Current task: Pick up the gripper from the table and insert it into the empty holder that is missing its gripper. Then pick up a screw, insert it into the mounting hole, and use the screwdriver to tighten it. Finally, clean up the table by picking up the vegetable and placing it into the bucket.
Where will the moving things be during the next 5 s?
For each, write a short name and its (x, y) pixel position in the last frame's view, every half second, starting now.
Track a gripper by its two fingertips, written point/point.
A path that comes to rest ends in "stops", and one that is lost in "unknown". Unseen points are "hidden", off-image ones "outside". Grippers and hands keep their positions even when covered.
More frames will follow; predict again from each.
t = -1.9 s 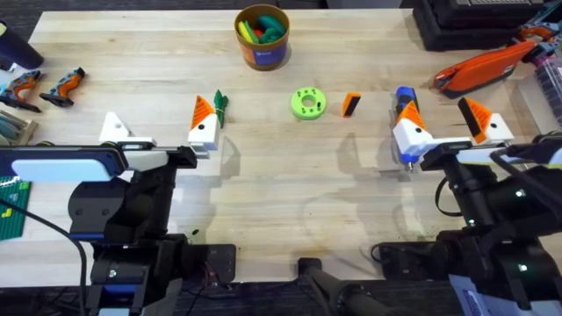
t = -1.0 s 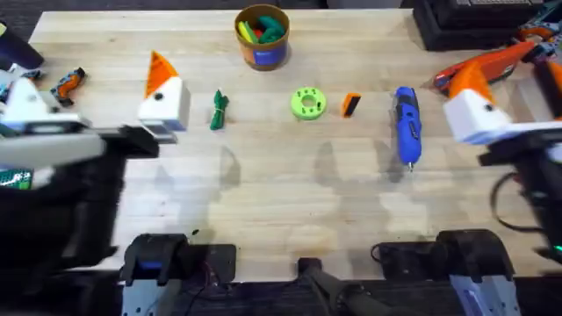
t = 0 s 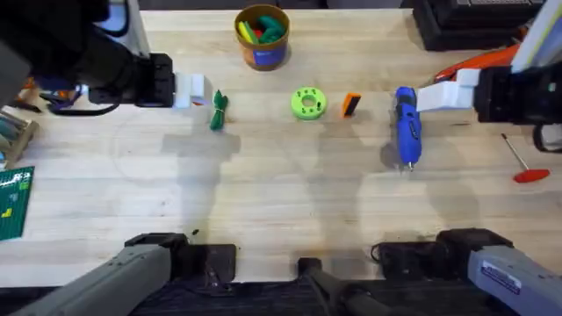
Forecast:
green toy vegetable bundle: (219, 110) (219, 110) (219, 110) (219, 110) (219, 110) (212, 112) (207, 113) stops
left gripper: (88, 95)/(195, 104) (120, 100)/(207, 112) (155, 96)/(222, 109) (169, 94)/(228, 108) (176, 99)/(230, 111) (188, 103)/(221, 115) (190, 95)/(208, 108) (152, 62)/(192, 75) (93, 59)/(192, 66) (77, 62)/(191, 69) (77, 87)/(188, 97)
right gripper: (427, 102)/(520, 101) (416, 105)/(505, 105) stops

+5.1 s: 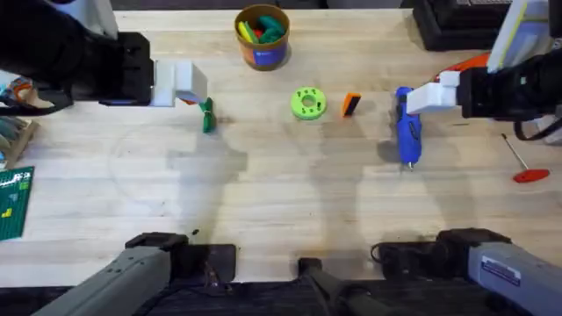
left gripper: (77, 93)/(187, 104) (46, 77)/(176, 71) (67, 67)/(187, 59) (84, 68)/(195, 58) (89, 76)/(197, 64) (96, 83)/(201, 70) (137, 92)/(230, 95) (185, 107)/(262, 132) (220, 120)/(283, 171) (226, 122)/(287, 180) (226, 123)/(286, 181)

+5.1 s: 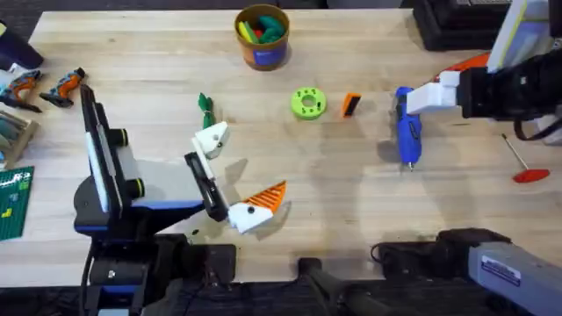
right gripper: (416, 105)/(505, 105) (416, 105)/(505, 105) (416, 105)/(505, 105) (416, 105)/(505, 105) (416, 105)/(505, 105) (416, 105)/(505, 105) (413, 105)/(497, 105) (404, 103)/(478, 102) (394, 102)/(459, 100) (373, 97)/(429, 95) (346, 94)/(398, 94)

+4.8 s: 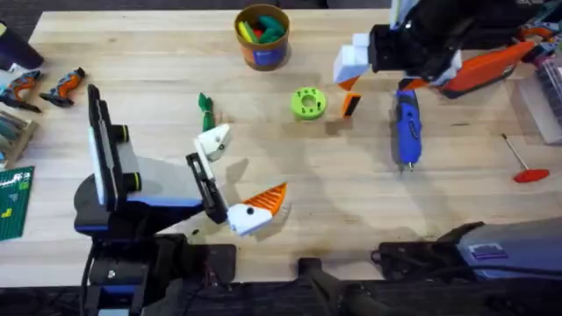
orange gripper fingertip with black pad: (351, 104) (351, 104) (351, 104) (351, 104) (351, 104) (352, 104) (358, 93) (363, 68) (315, 77) (293, 91) (280, 107)
right gripper: (348, 90)/(400, 90) (344, 100)/(393, 100) (334, 102)/(376, 105) (333, 104)/(372, 107) (338, 105)/(365, 107) (344, 106)/(360, 108) (353, 96)/(364, 98) (355, 71)/(368, 75) (304, 81)/(313, 88) (285, 95)/(292, 103) (277, 109)/(282, 118)

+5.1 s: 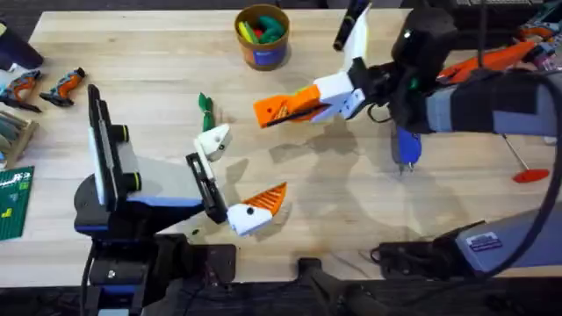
orange gripper fingertip with black pad: (278, 111) (260, 132) (255, 143) (248, 143) (245, 141) (242, 144) (240, 142) (230, 140) stops
right gripper: (275, 112)/(280, 121) (260, 133)/(265, 141) (255, 141)/(260, 150) (248, 140)/(253, 150) (244, 139)/(249, 149) (241, 141)/(246, 151) (238, 140)/(243, 149) (227, 136)/(233, 147) (223, 135)/(229, 146) (221, 134)/(226, 144) (221, 130)/(230, 143)

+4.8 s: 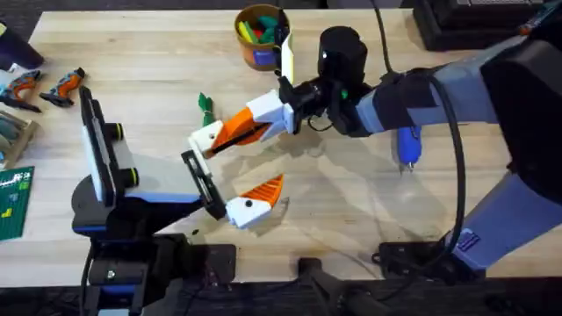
left gripper: (222, 121)/(283, 174) (237, 127)/(284, 177) (253, 133)/(286, 181) (262, 137)/(287, 182) stops
right gripper: (220, 133)/(226, 144) (223, 125)/(237, 141) (226, 116)/(248, 138) (250, 106)/(281, 125) (304, 95)/(347, 98) (312, 93)/(352, 78) (306, 106)/(345, 81) (310, 110)/(344, 85) (311, 113)/(337, 92) (312, 115)/(329, 99) (312, 115)/(327, 101)

